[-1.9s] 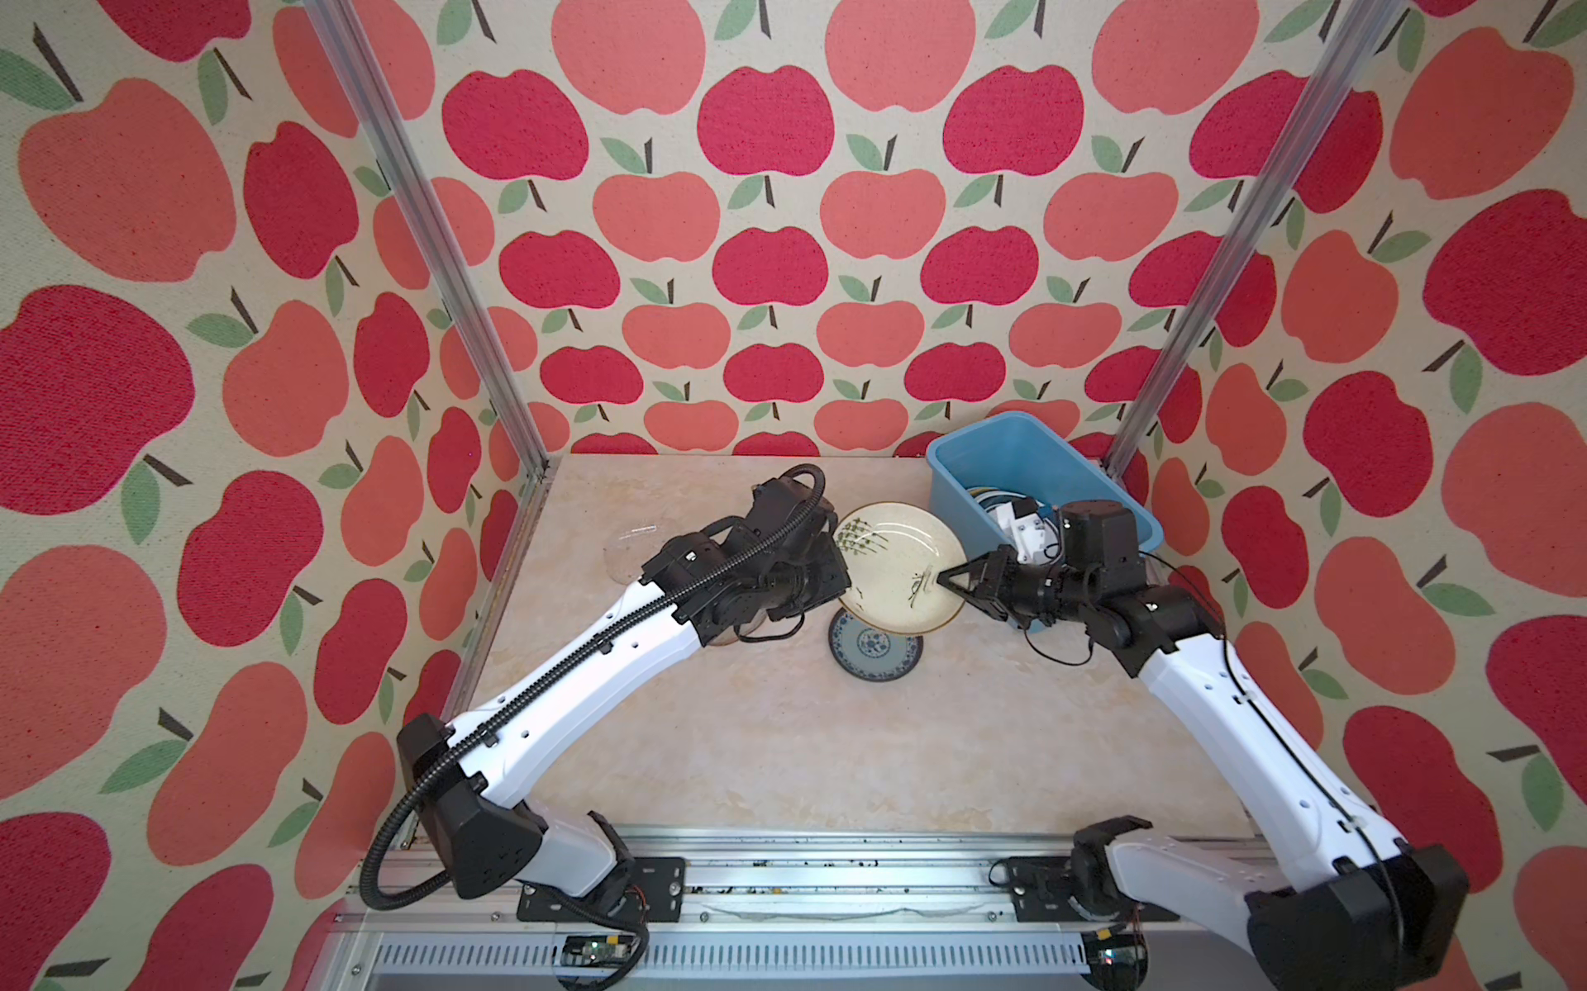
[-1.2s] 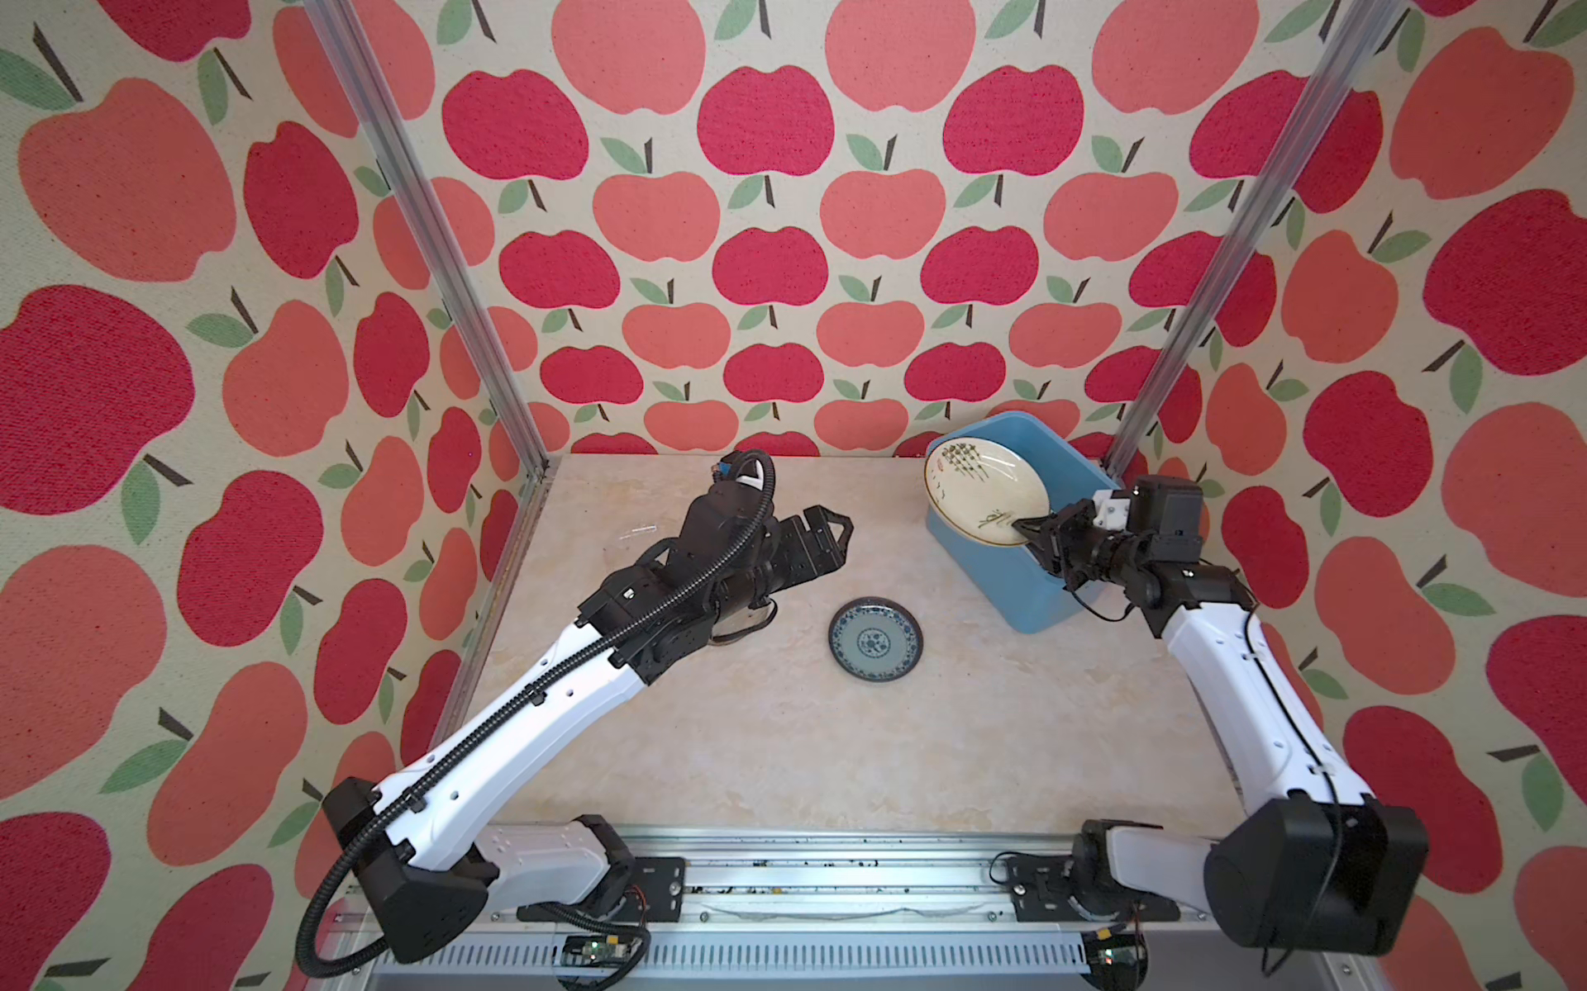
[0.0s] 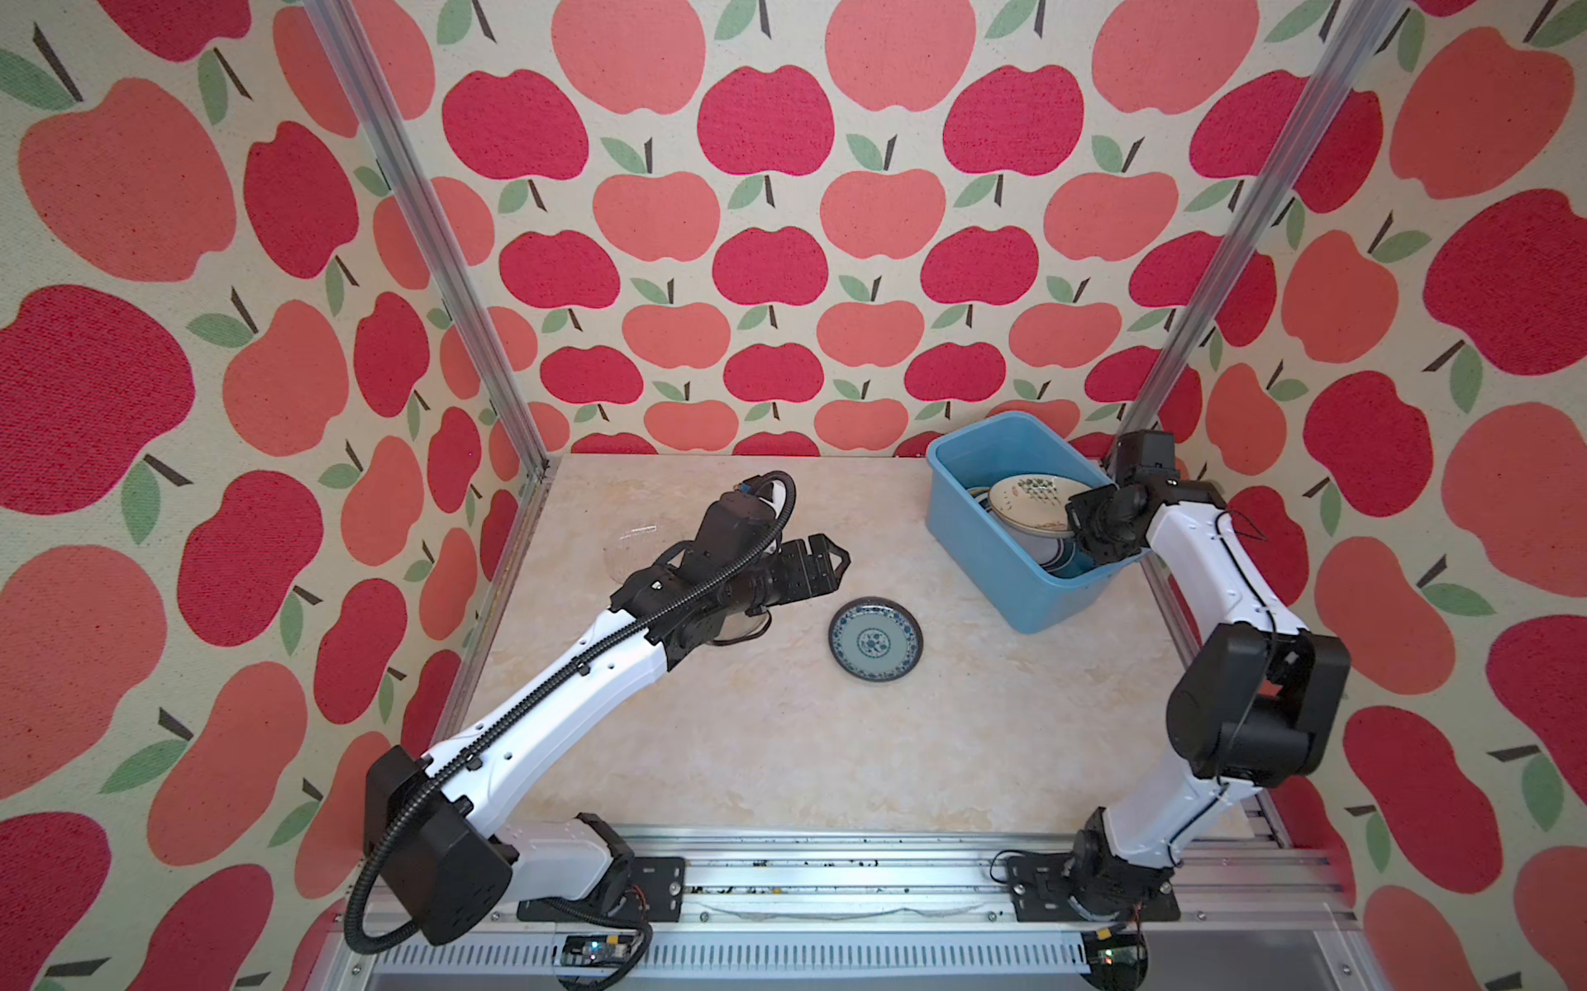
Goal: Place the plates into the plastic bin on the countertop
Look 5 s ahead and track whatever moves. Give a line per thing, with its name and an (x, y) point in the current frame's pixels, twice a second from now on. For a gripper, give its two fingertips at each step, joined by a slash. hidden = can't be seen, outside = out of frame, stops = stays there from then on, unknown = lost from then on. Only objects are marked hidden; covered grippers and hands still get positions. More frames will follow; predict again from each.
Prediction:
blue patterned plate: (875, 639) (875, 639) (875, 639) (875, 639) (875, 639) (875, 639) (875, 639) (875, 639) (870, 635) (857, 623) (843, 612)
robot's left gripper: (798, 572)/(848, 559) (804, 574)/(854, 561) (802, 573)/(852, 560) (797, 573)/(846, 559) (786, 563)/(836, 547) (774, 616)/(827, 598) (785, 656)/(832, 635) (794, 659)/(837, 643) (804, 652)/(844, 635) (800, 648)/(839, 628) (765, 644)/(803, 620)
robot's right gripper: (1073, 529)/(1075, 535) (1069, 533)/(1072, 538) (1062, 540)/(1066, 546) (1059, 531)/(1069, 548) (1060, 515)/(1077, 539) (1001, 484)/(1034, 502) (926, 665)/(956, 682) (909, 669)/(929, 684) (901, 655)/(912, 665) (888, 640)/(890, 641) (886, 626)/(889, 627)

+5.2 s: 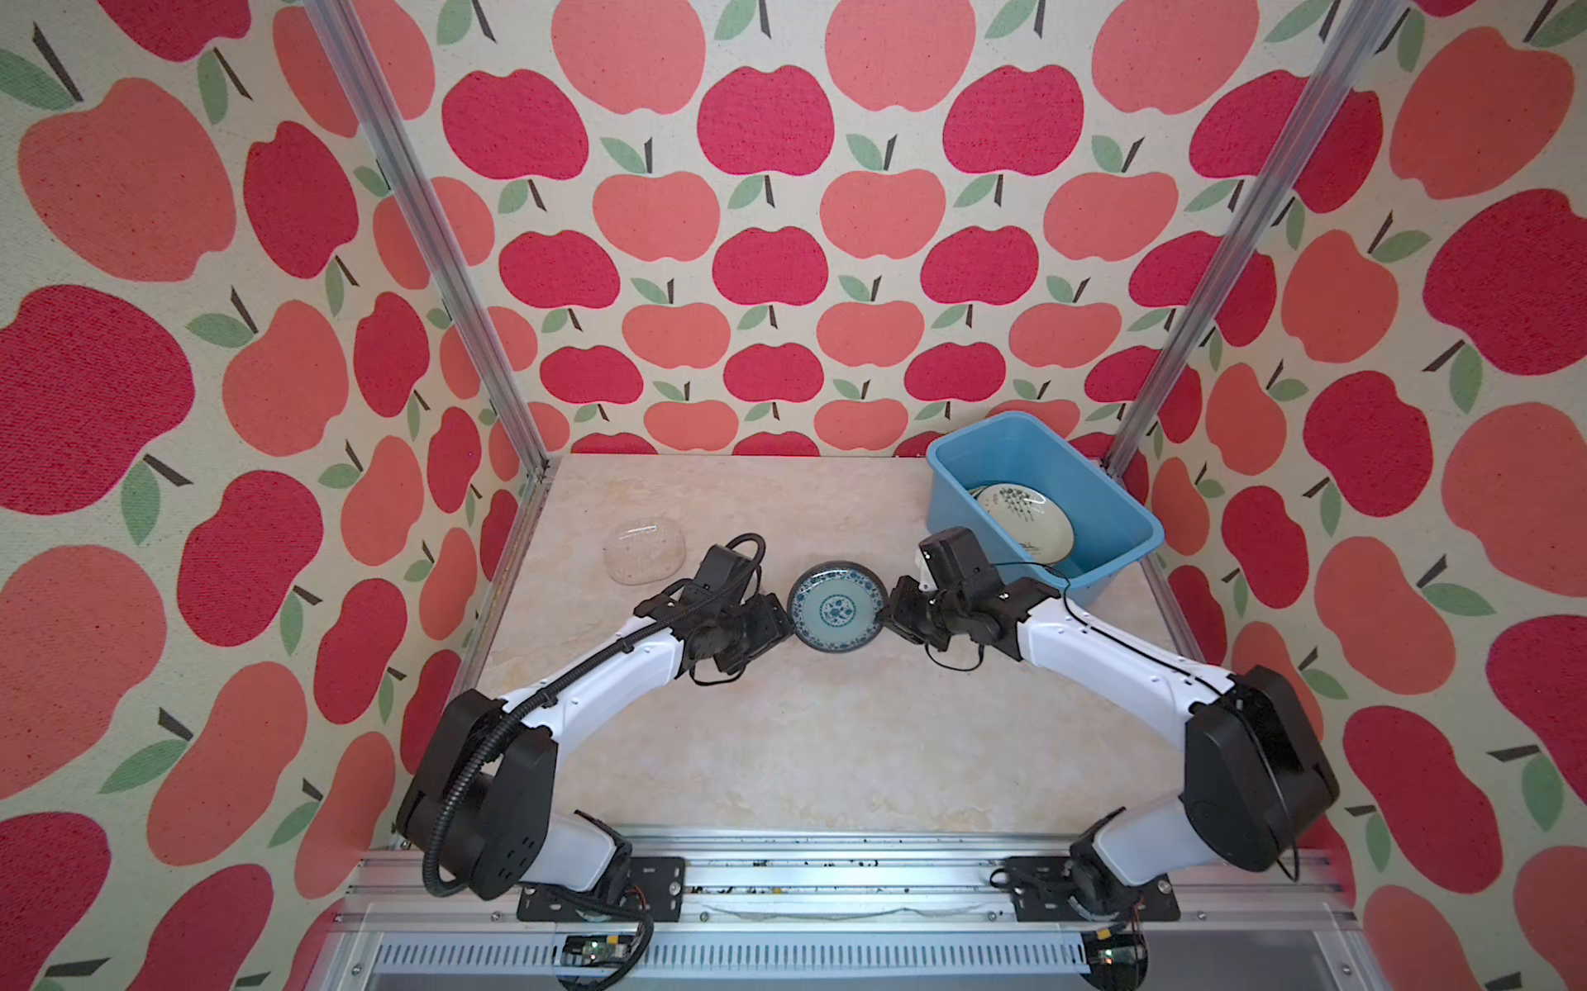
blue patterned plate: (838, 607) (826, 607) (831, 595) (837, 582) (875, 537) (979, 474) (1056, 471) (1044, 493) (1027, 513) stops
robot's left gripper: (760, 649)/(795, 626) (784, 625)/(797, 615) (789, 607)/(793, 604) (802, 597)/(805, 594) (800, 599)/(821, 574) (780, 539)/(823, 512) (858, 518)/(923, 522) (945, 505)/(1013, 538) (948, 518)/(1015, 555) stops
robot's right gripper: (878, 617)/(880, 619) (865, 617)/(867, 618) (854, 604)/(865, 614) (843, 580)/(849, 589) (857, 556)/(860, 559) (1012, 457)/(1013, 463) (1076, 492)/(1077, 499) (1065, 496)/(1066, 502) (1045, 512)/(1047, 518) (1041, 512)/(1045, 533) (1035, 522)/(1045, 555)

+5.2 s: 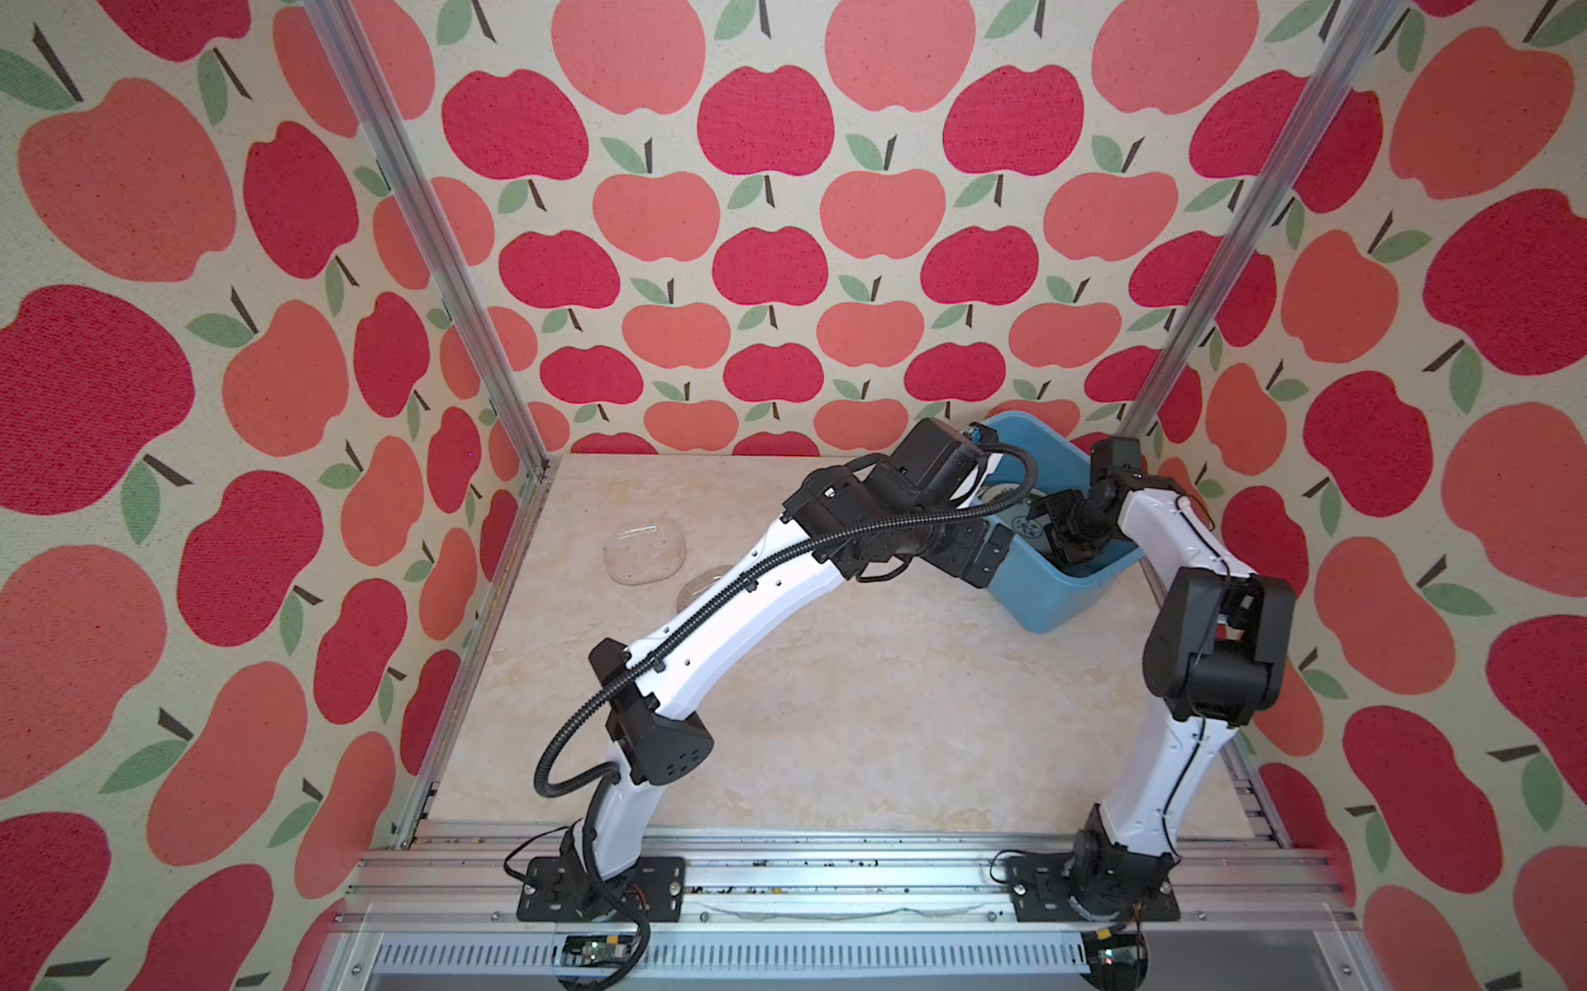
smoky glass plate: (724, 605) (724, 605) (724, 605) (724, 605) (720, 605) (713, 605) (739, 580) (813, 517) (981, 451) (1033, 473) (1049, 483)
robot's left gripper: (937, 517)/(1005, 553) (915, 515)/(982, 544) (721, 530)/(790, 513) (619, 654)/(653, 595) (631, 637)/(661, 580) (632, 630)/(662, 575) (623, 620)/(657, 566) (686, 581)/(747, 561) (824, 540)/(893, 546) (910, 547)/(977, 566) (904, 567)/(971, 587)
robot's right gripper: (1031, 519)/(1045, 557) (1046, 497)/(1074, 540) (969, 444)/(998, 472) (791, 575)/(817, 584) (760, 610)/(781, 615) (746, 613)/(752, 615) (765, 595)/(766, 595) (857, 534)/(858, 535) (1021, 491)/(1022, 493) (1072, 517)/(1073, 519) (1062, 514)/(1062, 516)

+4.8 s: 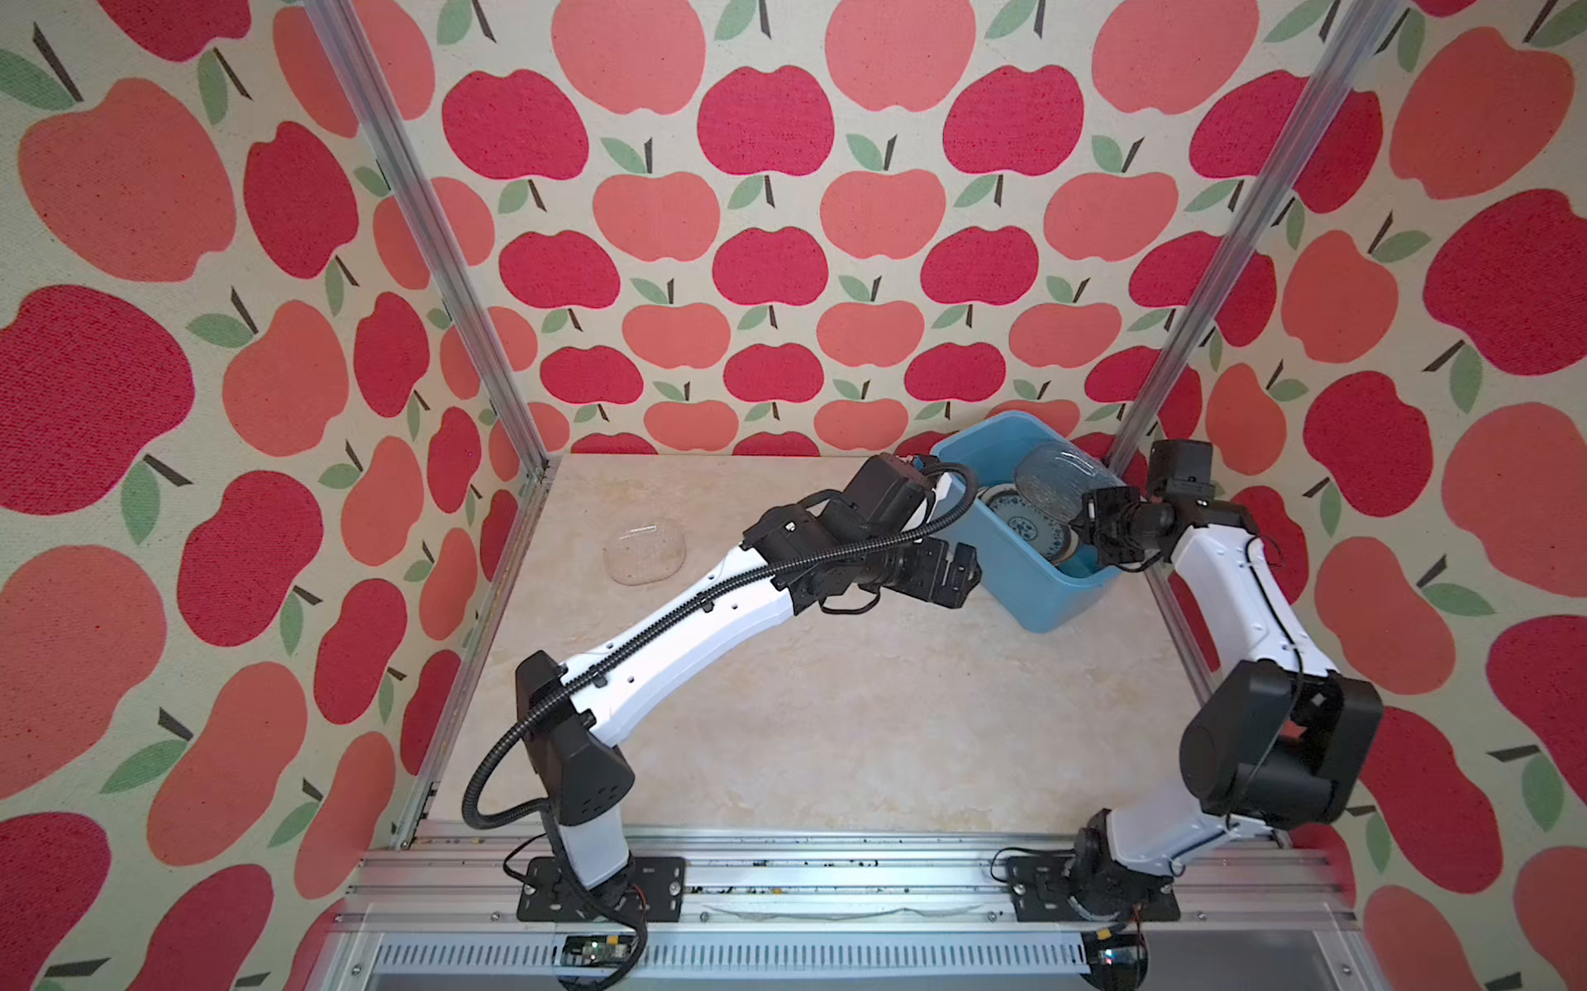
smoky glass plate: (1064, 486) (1032, 495) (1026, 511) (1024, 519) (1026, 522) hidden (1027, 523) stops
clear glass plate: (645, 552) (645, 552) (645, 552) (645, 552) (645, 552) (645, 552) (645, 552) (645, 552) (646, 551) (650, 550) (680, 554)
robot's left gripper: (912, 557)/(979, 577) (889, 571)/(956, 589) (870, 573)/(937, 587) (868, 570)/(935, 584) (828, 567)/(895, 570) (663, 582)/(715, 540) (601, 642)/(626, 586) (626, 633)/(634, 585) (649, 594)/(651, 559) (651, 584)/(651, 578) (655, 593)/(656, 591)
robot's right gripper: (1073, 523)/(1074, 525) (1052, 523)/(1053, 525) (1053, 531)/(1054, 534) (1053, 528)/(1057, 542) (1040, 513)/(1051, 543) (957, 451)/(980, 473) (791, 570)/(817, 558) (763, 619)/(783, 588) (768, 625)/(787, 595) (771, 624)/(791, 594) (781, 606)/(804, 577)

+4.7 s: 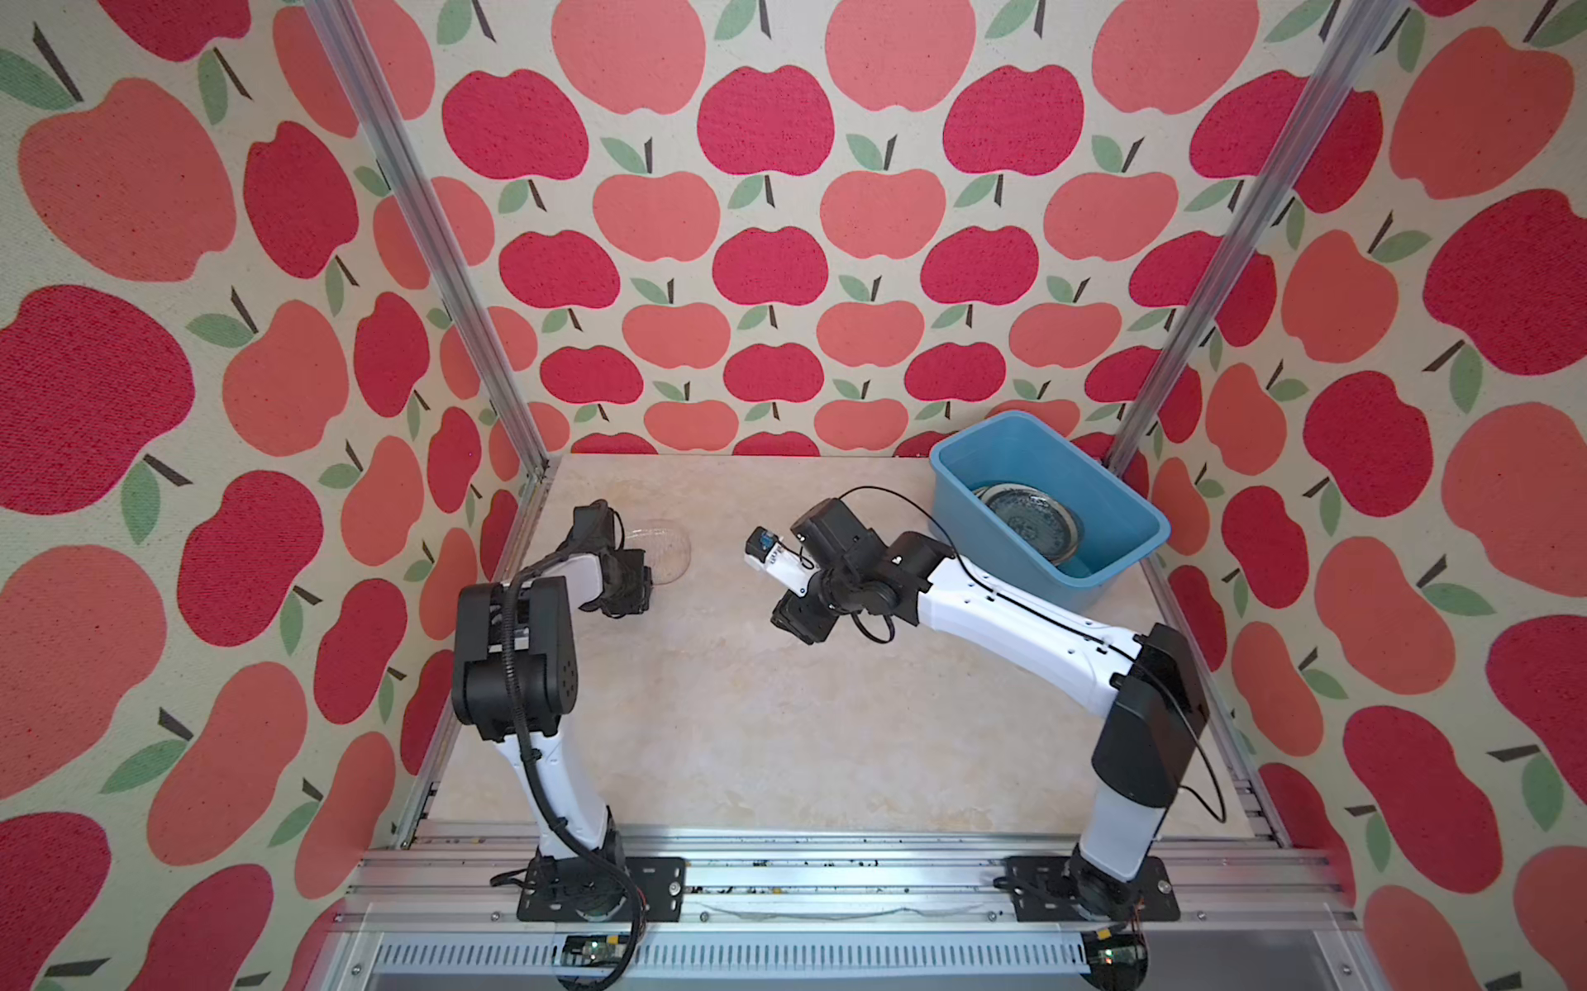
clear glass plate: (652, 550) (699, 557) (808, 602) (853, 627) (863, 609) (984, 498) (1041, 473) (1031, 512) stops
robot's left gripper: (651, 589)/(651, 585) (681, 590)/(682, 588) (763, 623)/(765, 622) (802, 642)/(804, 641) (800, 627)/(834, 614) (732, 563)/(792, 545) (728, 564)/(792, 553) (719, 562)/(781, 549) (720, 563)/(784, 549) (693, 562)/(759, 547) (575, 578)/(642, 544)
robot's right gripper: (775, 621)/(794, 591) (807, 567)/(835, 547) (881, 571)/(912, 565) (892, 611)/(903, 611) (908, 603)/(909, 603) (1014, 526)/(1015, 528) (1066, 501)/(1066, 502) (1067, 520)/(1068, 522) (1066, 518)/(1072, 527) (1070, 514)/(1083, 534) (1033, 476)/(1066, 493)

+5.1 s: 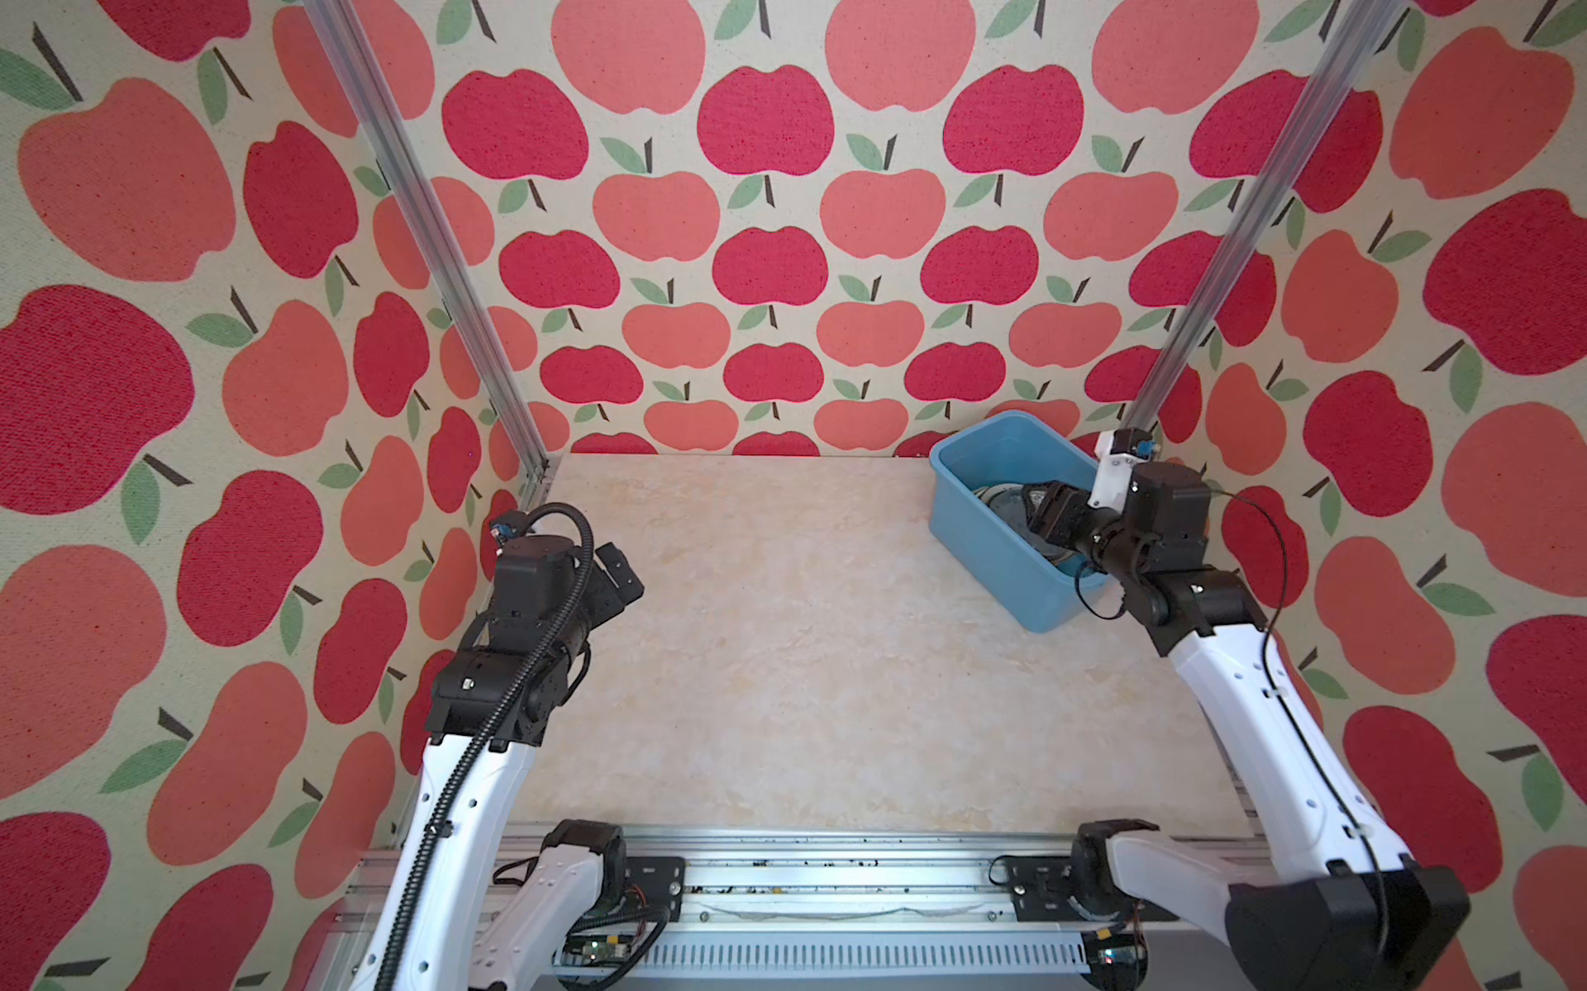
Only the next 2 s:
robot's left gripper: (557, 595)/(622, 557) (531, 640)/(594, 608) (562, 607)/(621, 590) (578, 604)/(636, 594) (578, 602)/(637, 592)
robot's right gripper: (1027, 488)/(1063, 501) (1024, 614)/(1092, 613) (1016, 616)/(1077, 615) (1016, 592)/(1077, 591) (1018, 585)/(1080, 585)

